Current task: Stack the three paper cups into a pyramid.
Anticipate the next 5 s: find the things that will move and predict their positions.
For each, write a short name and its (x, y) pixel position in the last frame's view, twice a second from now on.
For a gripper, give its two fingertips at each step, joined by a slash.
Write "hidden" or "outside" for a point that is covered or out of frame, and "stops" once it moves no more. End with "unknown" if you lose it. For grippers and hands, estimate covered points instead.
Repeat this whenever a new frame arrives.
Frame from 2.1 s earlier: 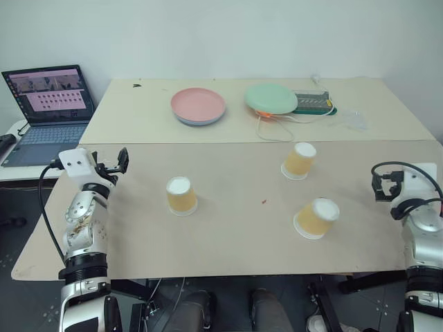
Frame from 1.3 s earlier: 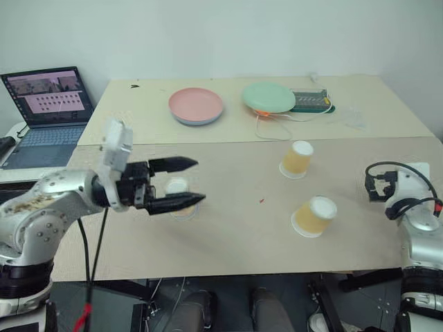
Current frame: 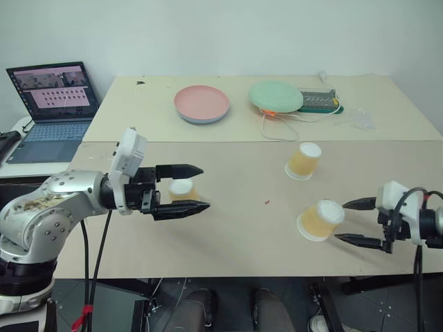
yellow paper cup: (320, 221) (320, 221) (312, 209) (268, 173) (224, 178) (217, 181) stops
yellow paper cup: (303, 161) (303, 161) (302, 161) (298, 160) (295, 160) (285, 158) (288, 158) (291, 158) (290, 158) stops
yellow paper cup: (184, 196) (184, 196) (183, 196) (179, 196) (176, 196) (170, 197) (172, 197) (174, 197) (172, 196) stops
left gripper: (204, 172)/(210, 205) (205, 167)/(213, 201) (205, 165)/(213, 199) (203, 167)/(211, 199) (205, 169)/(211, 202) (202, 170)/(210, 205) (197, 168)/(209, 199) (191, 166)/(209, 192) stops
right gripper: (341, 206)/(334, 235) (325, 198)/(319, 228) (319, 191)/(309, 215) (277, 154)/(267, 180) (226, 160)/(223, 184) (220, 163)/(218, 194) (257, 156)/(247, 178) (304, 147)/(283, 160) (318, 147)/(291, 158) (307, 151)/(282, 161) (301, 141)/(278, 147)

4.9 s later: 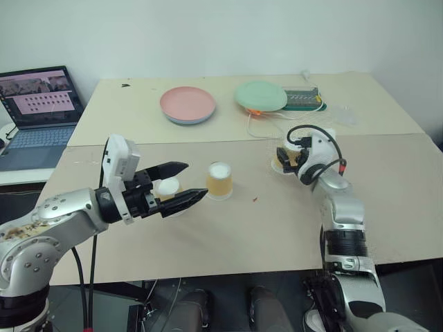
yellow paper cup: (288, 157) (288, 156) (278, 149) (256, 176) (247, 183) (244, 185) (245, 185) (248, 185) stops
left gripper: (189, 165)/(208, 190) (188, 166)/(208, 190) (190, 166)/(210, 191) (193, 164)/(212, 190) (190, 165)/(210, 191) (189, 166)/(209, 192) (183, 166)/(205, 191) (158, 176)/(187, 191) (148, 185)/(176, 200) (161, 178)/(184, 194) (165, 174)/(185, 188)
right gripper: (302, 141)/(278, 147) (296, 140)/(278, 145) (284, 136)/(265, 145) (259, 160)/(244, 176) (249, 167)/(235, 186) (245, 164)/(233, 189) (248, 154)/(242, 181) (255, 162)/(251, 196) (266, 159)/(257, 190) (279, 155)/(265, 184) (281, 154)/(267, 182)

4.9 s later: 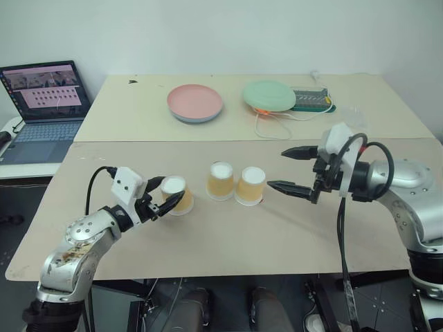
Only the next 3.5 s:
yellow paper cup: (177, 196) (176, 183) (214, 151) (236, 146) (241, 149) (238, 154) (237, 155) (235, 157)
left gripper: (165, 176)/(186, 191) (163, 163)/(183, 178) (206, 124)/(216, 141) (234, 117)/(239, 134) (242, 121)/(246, 139) (242, 126)/(244, 145) (197, 84)/(208, 95) (151, 43)/(173, 45)
right gripper: (281, 154)/(267, 183) (281, 154)/(267, 182) (288, 147)/(270, 175) (295, 143)/(274, 169) (297, 142)/(275, 167) (297, 142)/(275, 167) (311, 138)/(286, 160) (326, 134)/(298, 153)

